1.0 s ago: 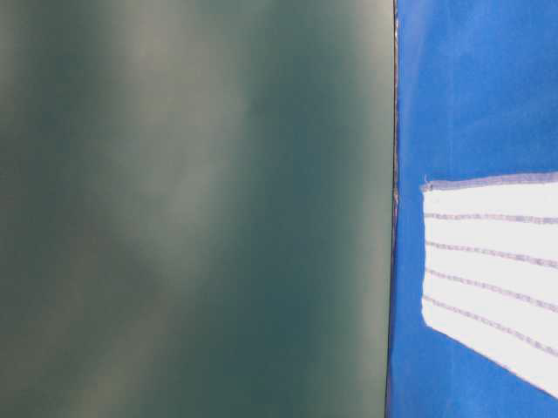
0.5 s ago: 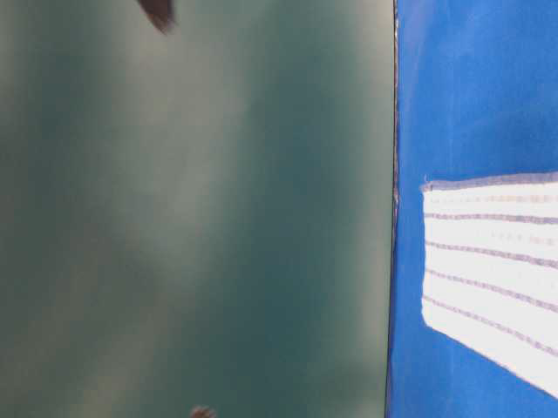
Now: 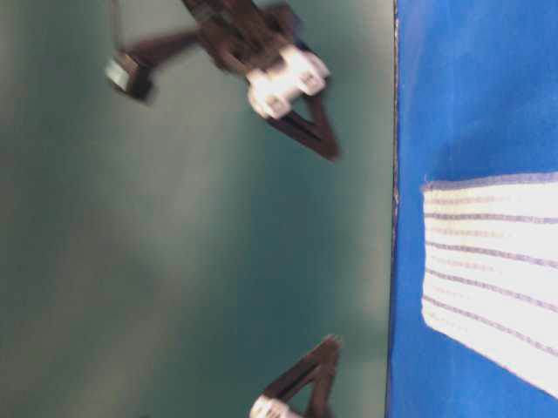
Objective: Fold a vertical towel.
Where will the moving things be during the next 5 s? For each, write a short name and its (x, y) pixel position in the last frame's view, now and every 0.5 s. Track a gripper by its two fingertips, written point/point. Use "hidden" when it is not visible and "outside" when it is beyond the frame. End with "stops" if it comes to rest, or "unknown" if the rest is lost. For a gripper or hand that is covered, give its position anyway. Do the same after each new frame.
white towel with blue stripes: (495, 270) (495, 270) (494, 269) (490, 267) (485, 265) (467, 262) (448, 260) (443, 261) (471, 261) (518, 263) (519, 266)
left gripper: (331, 337)/(338, 342) (389, 313)/(396, 319) (432, 293)/(438, 301) (415, 293)/(421, 299) (399, 293)/(405, 298) (359, 294)/(366, 299) (320, 295)/(327, 300) (323, 316)/(332, 321) (408, 350)/(419, 356) (531, 374)/(545, 382) (549, 381)/(556, 389)
right gripper: (332, 159)/(338, 154) (388, 181)/(394, 175) (431, 198)/(437, 190) (422, 194)/(428, 187) (413, 191)/(419, 184) (372, 190)/(377, 184) (330, 190)/(336, 184) (321, 188)/(330, 181) (389, 169)/(399, 160) (516, 166)/(527, 157) (534, 174)/(547, 163)

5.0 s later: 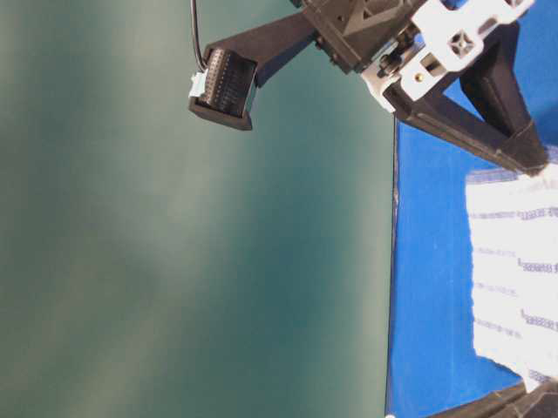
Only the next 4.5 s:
right gripper: (534, 174)/(547, 163) (527, 180)/(553, 177) outside outside outside outside outside outside outside outside

